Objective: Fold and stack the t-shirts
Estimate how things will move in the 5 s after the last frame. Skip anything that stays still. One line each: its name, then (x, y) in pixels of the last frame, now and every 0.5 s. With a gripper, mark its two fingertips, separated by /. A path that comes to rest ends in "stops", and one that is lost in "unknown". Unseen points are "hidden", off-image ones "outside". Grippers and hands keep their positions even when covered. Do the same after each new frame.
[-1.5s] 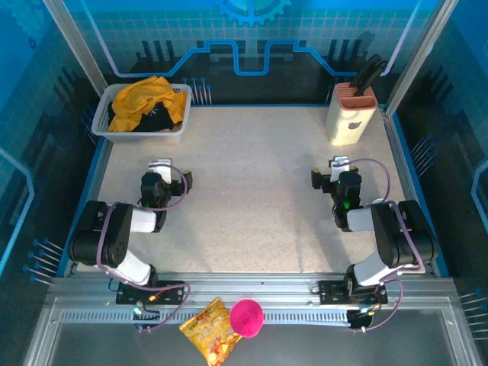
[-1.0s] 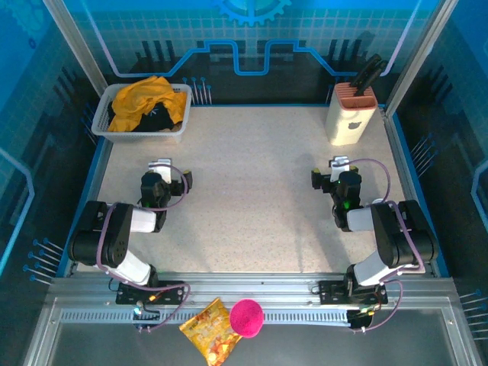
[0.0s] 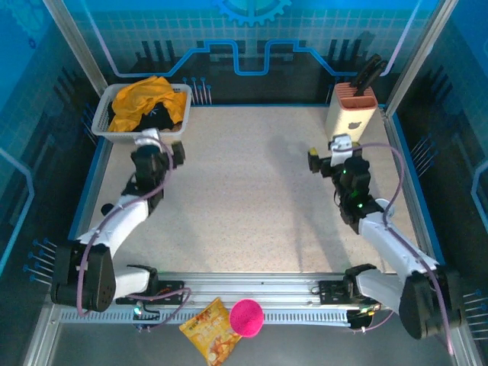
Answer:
yellow t-shirt: (145, 101) (145, 101) (145, 101) (145, 102) (144, 97) (154, 98) (187, 127) (216, 160) (237, 182) (241, 187) (241, 187)
robot's left gripper: (147, 150)/(175, 144) (138, 114)/(154, 107) (141, 108)/(157, 101) (150, 104)/(163, 97) (152, 94)/(152, 94) (141, 50)/(142, 50) (201, 96)/(201, 96) (264, 167)/(264, 167) (267, 175)/(290, 179) (194, 178)/(218, 173) (205, 203)/(220, 198)
robot's right gripper: (315, 149)/(345, 144) (313, 144)/(342, 140) (309, 155)/(336, 150) (302, 161)/(325, 157) (293, 160)/(315, 155) (305, 156)/(330, 150) (312, 165)/(339, 159) (311, 166)/(337, 160) (305, 172)/(330, 166) (263, 204)/(278, 198) (273, 208)/(290, 207)

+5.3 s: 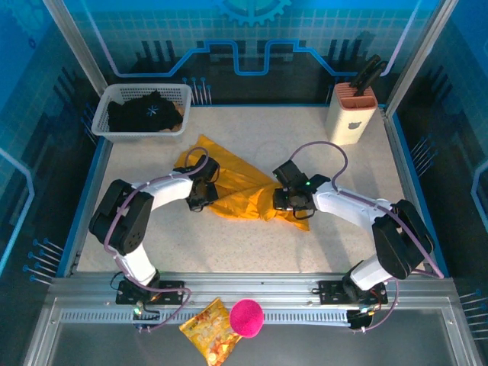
yellow t-shirt: (239, 187) (239, 183) (239, 187) (235, 170) (231, 152) (242, 171) (258, 190) (262, 194) stops
robot's left gripper: (207, 202)/(208, 202) (207, 162)/(208, 162) (206, 170)/(206, 170) (204, 167)/(205, 167) (194, 159)/(194, 159) (219, 180)/(220, 180) (262, 224)/(271, 226) (246, 204)/(268, 207) (199, 184)/(213, 179) (200, 188)/(211, 183) (208, 185)/(218, 180)
robot's right gripper: (279, 202)/(288, 203) (285, 191)/(286, 191) (267, 204)/(279, 206) (263, 184)/(264, 184) (255, 108)/(256, 108) (289, 161)/(290, 161) (318, 171)/(318, 171) (313, 172)/(327, 172) (294, 180)/(314, 179) (265, 205)/(281, 202) (264, 216)/(280, 214)

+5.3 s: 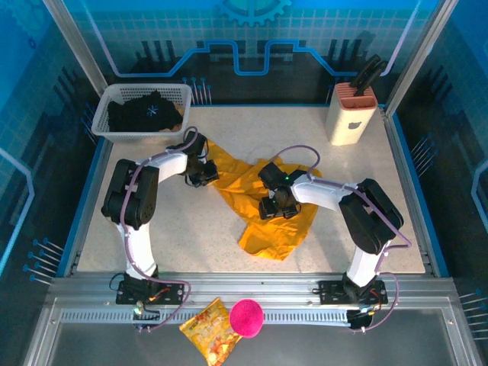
yellow t-shirt: (262, 194) (263, 191) (270, 190) (284, 187) (284, 187) (284, 187) (284, 187) (274, 177) (276, 179) (278, 181) (278, 183)
robot's left gripper: (214, 181)/(216, 180) (217, 159)/(220, 157) (205, 175)/(219, 169) (196, 169)/(210, 163) (203, 160)/(212, 158) (202, 151)/(212, 150) (209, 150)/(209, 150) (218, 114)/(218, 114) stops
robot's right gripper: (266, 216)/(279, 214) (278, 214)/(287, 212) (294, 208)/(298, 207) (318, 194)/(323, 194) (319, 192)/(323, 192) (318, 194)/(322, 194) (313, 198)/(322, 199) (296, 214)/(306, 215) (278, 219)/(288, 217) (293, 230)/(293, 230) (290, 234)/(307, 231)

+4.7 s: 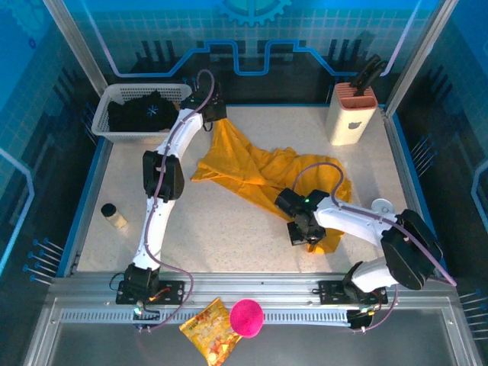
yellow t-shirt: (278, 182) (278, 183) (278, 184) (277, 185) (271, 190) (267, 193) (267, 193) (264, 194) stops
robot's left gripper: (217, 113)/(217, 113) (217, 111)/(218, 111) (218, 114)/(218, 114) (216, 116)/(216, 116) (214, 121)/(214, 121) (198, 131)/(222, 131) (211, 173)/(211, 173) (198, 198)/(199, 198) (175, 211)/(177, 210) (175, 194)/(187, 189) (183, 202)/(200, 195)
robot's right gripper: (304, 239)/(304, 239) (264, 206)/(278, 202) (234, 193)/(243, 188) (237, 205)/(237, 205) (242, 234)/(248, 229) (244, 205)/(254, 199) (289, 192)/(301, 192) (299, 205)/(313, 208) (302, 198)/(319, 203) (316, 170)/(334, 176) (321, 160)/(325, 161)

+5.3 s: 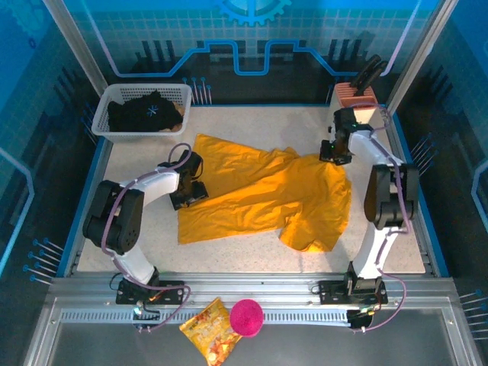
robot's left gripper: (183, 204)/(201, 198) (183, 204)/(201, 197) (183, 204)/(200, 197) (181, 205)/(198, 199) (181, 205)/(198, 199) (181, 205)/(198, 199) (179, 207)/(196, 201) (173, 216)/(191, 210) (179, 166)/(197, 160) (204, 160)/(219, 157) (204, 158)/(218, 155)
robot's right gripper: (326, 159)/(326, 160) (309, 204)/(310, 204) (303, 211)/(319, 213) (308, 171)/(317, 171) (303, 165)/(311, 165) (307, 156)/(308, 156) (321, 118)/(321, 118) (313, 125)/(325, 125) (303, 117)/(312, 116) (295, 145)/(300, 145) (288, 143)/(295, 144)

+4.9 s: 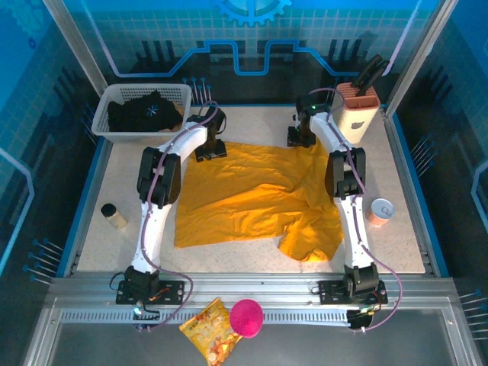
yellow t-shirt: (261, 194) (259, 190) (258, 185) (258, 185) (258, 185) (258, 185) (258, 185) (257, 185) (253, 185) stops
robot's left gripper: (204, 160)/(219, 157) (201, 152)/(215, 149) (199, 146)/(215, 141) (193, 115)/(216, 108) (186, 185)/(207, 179) (183, 202)/(205, 195) (182, 206)/(203, 200) (178, 206)/(199, 198) (170, 207)/(192, 200) (165, 207)/(187, 201) (169, 201)/(192, 194)
robot's right gripper: (291, 147)/(297, 147) (282, 135)/(290, 138) (275, 124)/(283, 130) (294, 113)/(302, 116) (324, 155)/(330, 156) (328, 164)/(333, 164) (328, 159)/(331, 159) (331, 156)/(331, 156) (331, 147)/(331, 147) (332, 142)/(332, 142) (327, 146)/(335, 143)

